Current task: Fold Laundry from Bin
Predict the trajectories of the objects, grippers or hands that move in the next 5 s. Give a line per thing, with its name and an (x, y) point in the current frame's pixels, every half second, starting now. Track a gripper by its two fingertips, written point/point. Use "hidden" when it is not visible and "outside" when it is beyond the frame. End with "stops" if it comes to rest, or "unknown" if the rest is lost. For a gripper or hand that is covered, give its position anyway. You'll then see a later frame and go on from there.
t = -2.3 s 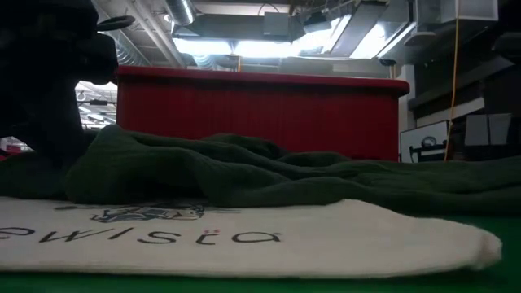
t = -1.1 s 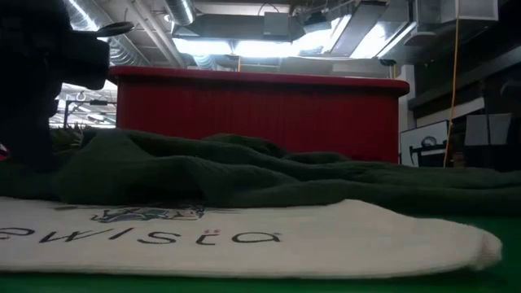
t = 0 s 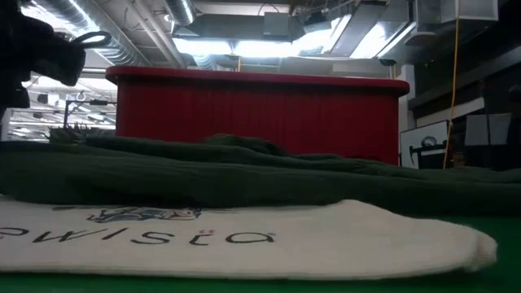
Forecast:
cream cloth with printed logo: (215, 238) (212, 238) (212, 238) (212, 238) (212, 238) (212, 238) (212, 238) (215, 237) (217, 239) (215, 243) (213, 248)
robot's left gripper: outside outside outside outside (19, 89)/(12, 79) (113, 61)/(106, 47) (112, 123)/(103, 116) (108, 188)/(81, 193) (99, 206)/(94, 208) (89, 147)/(89, 147) (79, 145)/(72, 144)
robot's right gripper: outside outside outside outside outside outside/(507, 142) outside/(490, 182) outside/(497, 200) (519, 210)/(516, 209) outside outside

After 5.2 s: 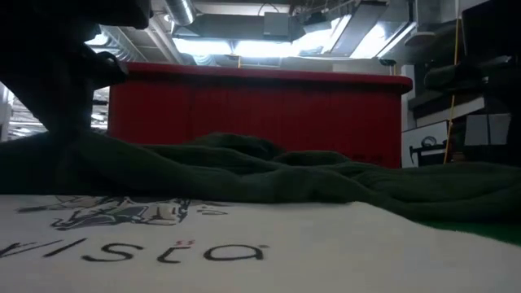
dark green cloth: (252, 173) (252, 167) (253, 137) (257, 135) (257, 209) stops
robot's left gripper: (82, 144)/(70, 142) (59, 127)/(59, 127) outside outside outside (146, 60)/(131, 40) (209, 104)/(204, 96) (210, 108)/(205, 98) (210, 108)/(205, 98) (210, 108)/(205, 97) (190, 116)/(183, 107)
robot's right gripper: outside outside outside outside outside outside (480, 123)/(440, 125) outside/(478, 172) outside/(484, 185) outside/(503, 200) (519, 195)/(509, 194)

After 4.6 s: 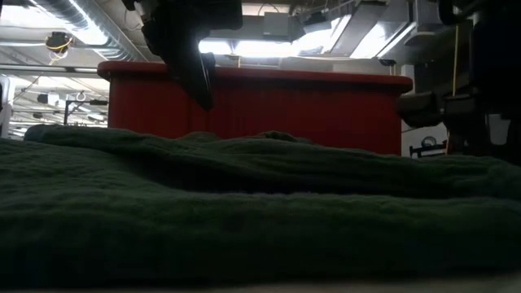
dark green cloth: (256, 212) (256, 212) (261, 209) (269, 203) stops
robot's left gripper: (210, 108)/(205, 97) (177, 120)/(168, 112) (142, 152)/(130, 150) (148, 174)/(137, 176) (152, 184)/(147, 186) (157, 180)/(149, 182) (150, 165)/(135, 165) (155, 179)/(142, 181) (149, 188)/(137, 191) (158, 188)/(156, 188) (164, 171)/(164, 171)
robot's right gripper: outside/(501, 199) (517, 187)/(509, 187) (426, 95)/(425, 94) (396, 82)/(395, 82) (391, 85)/(391, 85) (391, 85)/(391, 85) (392, 85)/(392, 85) (394, 87)/(394, 87) (394, 87)/(394, 87) (394, 87)/(394, 87) (393, 83)/(393, 83)

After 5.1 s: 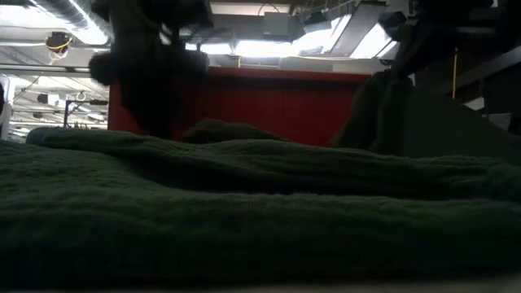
dark green cloth: (269, 202) (269, 201) (268, 200) (267, 199) (265, 198) (266, 201) (267, 203) (266, 201) (262, 190) (255, 174) (254, 160)
red plastic bin: (256, 126) (255, 126) (254, 126) (252, 125) (250, 125) (247, 126) stops
robot's left gripper: (167, 149)/(167, 149) (153, 114)/(153, 114) (140, 111)/(140, 111) (138, 110)/(138, 110) (125, 104)/(125, 104) (133, 119)/(133, 119) (132, 120)/(132, 120) (106, 114)/(106, 114) (62, 79)/(62, 79) outside outside
robot's right gripper: (393, 73)/(393, 73) (421, 73)/(421, 73) (447, 87)/(447, 87) (444, 87)/(444, 87) (450, 88)/(450, 88) (441, 84)/(441, 84) (440, 84)/(440, 84) (435, 87)/(435, 87) (481, 70)/(480, 70) outside outside

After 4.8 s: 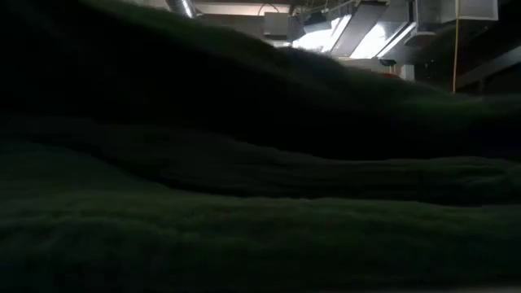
dark green cloth: (251, 166) (259, 151) (259, 167) (260, 184) (260, 197) stops
robot's left gripper: outside outside outside outside outside (93, 93)/(82, 70) (82, 111)/(71, 93) (83, 111)/(72, 93) (44, 134)/(38, 125) outside outside

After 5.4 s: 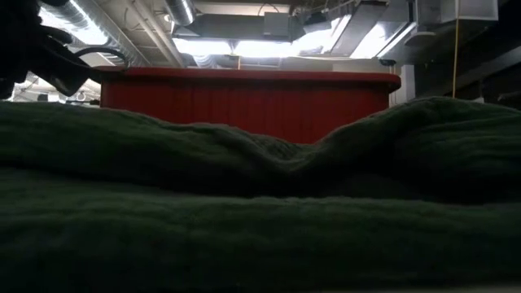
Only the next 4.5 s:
dark green cloth: (260, 201) (260, 201) (260, 201) (260, 201) (263, 203) (264, 197) (259, 188) stops
cream cloth with printed logo: (212, 254) (212, 254) (212, 254) (212, 254) (212, 254) (196, 241) (183, 228) stops
robot's left gripper: outside outside outside (33, 64)/(33, 62) (30, 126)/(29, 124) (26, 199)/(25, 199) (55, 178)/(54, 178) outside outside outside
robot's right gripper: outside outside outside outside outside outside (486, 199)/(464, 194) (482, 161)/(460, 159) outside outside

